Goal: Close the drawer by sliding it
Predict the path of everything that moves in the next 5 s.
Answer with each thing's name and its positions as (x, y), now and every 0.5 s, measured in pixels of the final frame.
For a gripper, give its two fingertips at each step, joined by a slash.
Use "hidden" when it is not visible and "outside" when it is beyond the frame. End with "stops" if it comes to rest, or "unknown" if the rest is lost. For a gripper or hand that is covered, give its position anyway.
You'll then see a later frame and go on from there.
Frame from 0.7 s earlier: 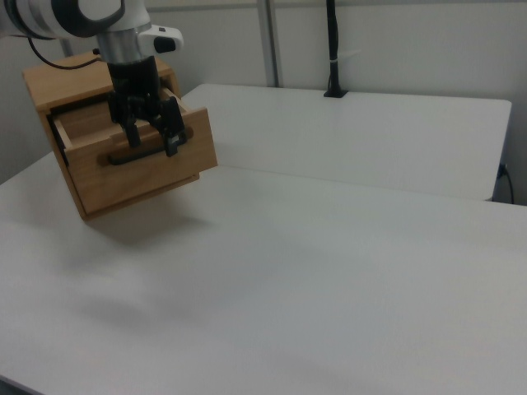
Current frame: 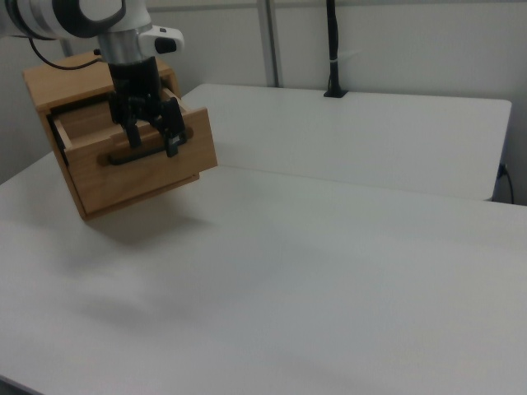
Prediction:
wooden drawer with black handle: (132, 145) (132, 145) (132, 145) (132, 145) (132, 145) (132, 145) (125, 136) (119, 128) (114, 121) (112, 119) (111, 116)
gripper: (173, 156)/(139, 147) (171, 158)/(144, 153) (159, 160)/(158, 160) (174, 166)/(174, 166) (171, 177)/(171, 177) (157, 177)/(156, 177) (144, 164)/(143, 165) (130, 149)/(130, 149) (118, 131)/(118, 131) (112, 130)/(112, 130) (114, 126)/(114, 126)

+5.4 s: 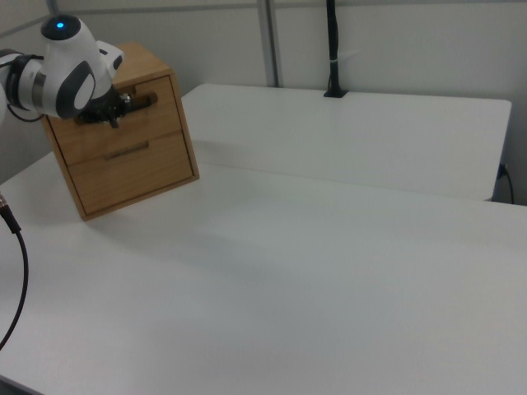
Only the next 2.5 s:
gripper: (116, 125)/(116, 125) (146, 155)/(146, 155) (178, 174)/(178, 174) (163, 163)/(163, 163) (157, 151)/(151, 150) (170, 157)/(136, 151)

